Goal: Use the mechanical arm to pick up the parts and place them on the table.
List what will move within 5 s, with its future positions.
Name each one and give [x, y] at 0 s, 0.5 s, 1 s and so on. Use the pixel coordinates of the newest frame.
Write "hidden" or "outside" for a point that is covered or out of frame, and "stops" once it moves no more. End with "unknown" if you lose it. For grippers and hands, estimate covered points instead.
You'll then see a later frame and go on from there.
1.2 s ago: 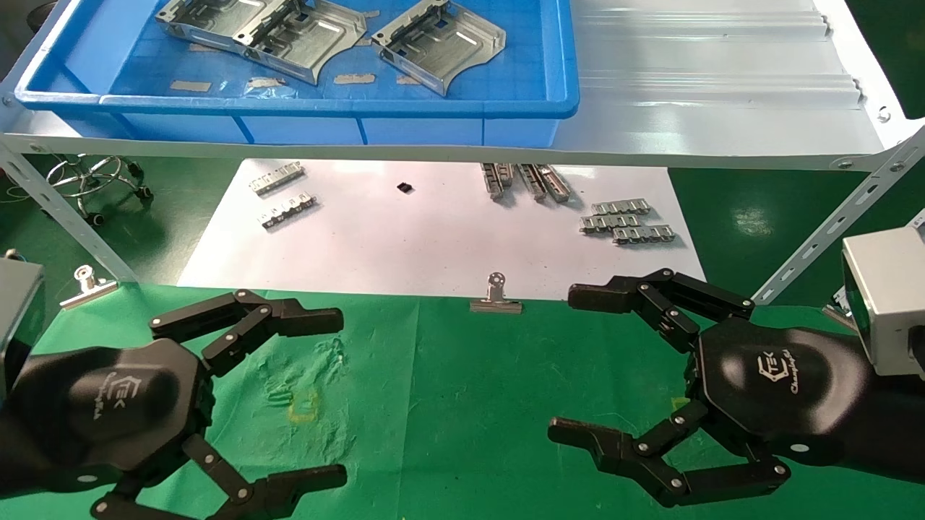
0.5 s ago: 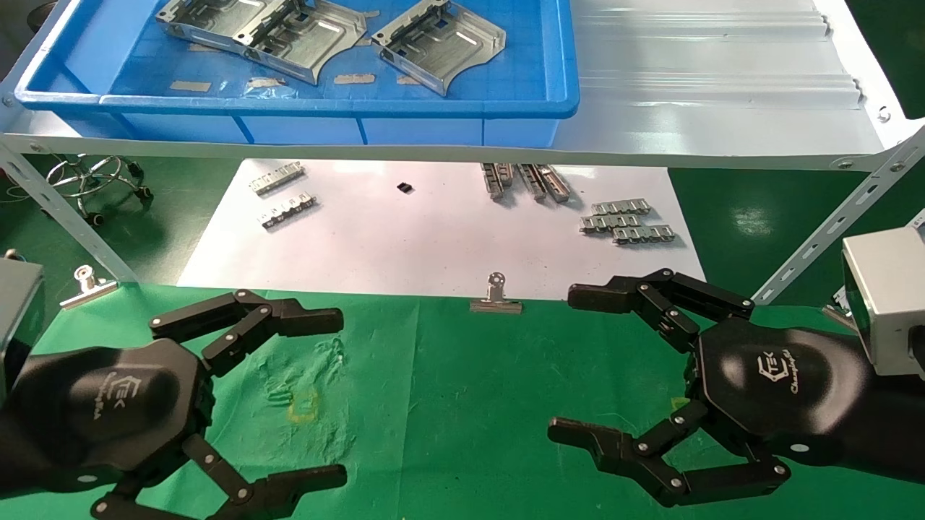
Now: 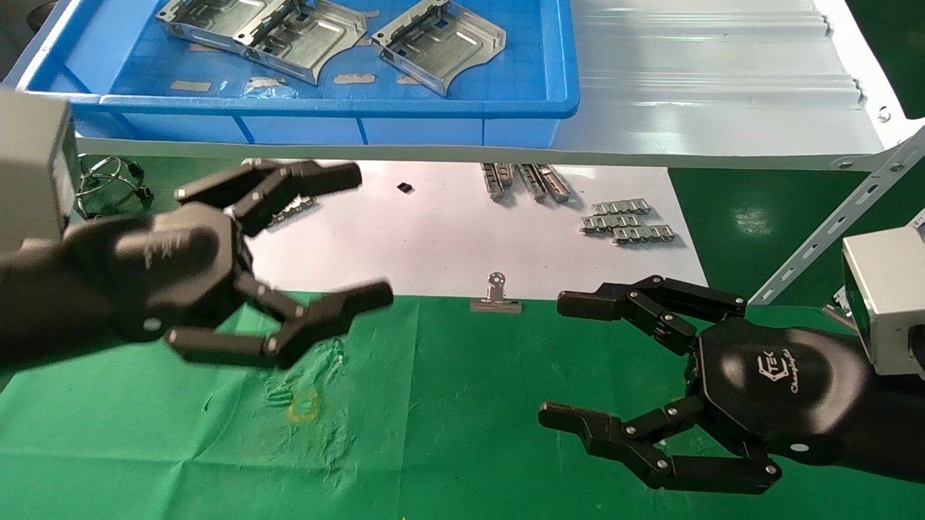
silver stamped metal bracket: [441, 43] [441, 43] [441, 43] [441, 43] [441, 43] [440, 40] [433, 25] [402, 2] [339, 54] [289, 221] [266, 398]
robot's left gripper: [322, 238] [361, 73] [374, 11] [383, 22] [386, 32] [390, 29] [384, 7] outside [278, 25] [232, 172] [232, 373]
robot's right gripper: [549, 367] [536, 365] stops

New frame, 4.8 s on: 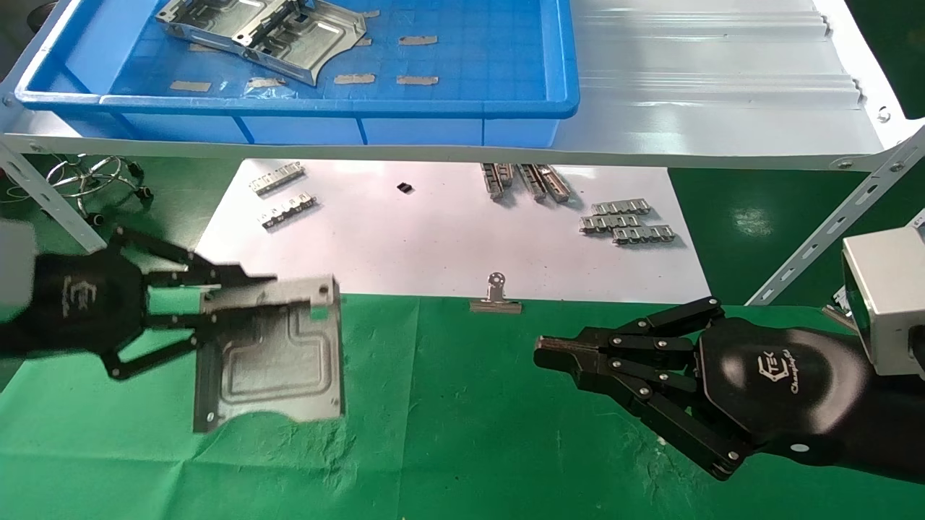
silver stamped metal bracket: [272, 354] [257, 465] [289, 423] [288, 419] [287, 426] stops
robot's left gripper: [232, 306] [238, 417] [265, 398] [274, 390] [274, 387] [273, 373] [275, 366] [294, 363] [300, 365] [293, 383] [280, 423]
robot's right gripper: [530, 364] [530, 364] [530, 364] [530, 364] [530, 364] [530, 364] [530, 363] [532, 363] [540, 365] [552, 367] [555, 367]

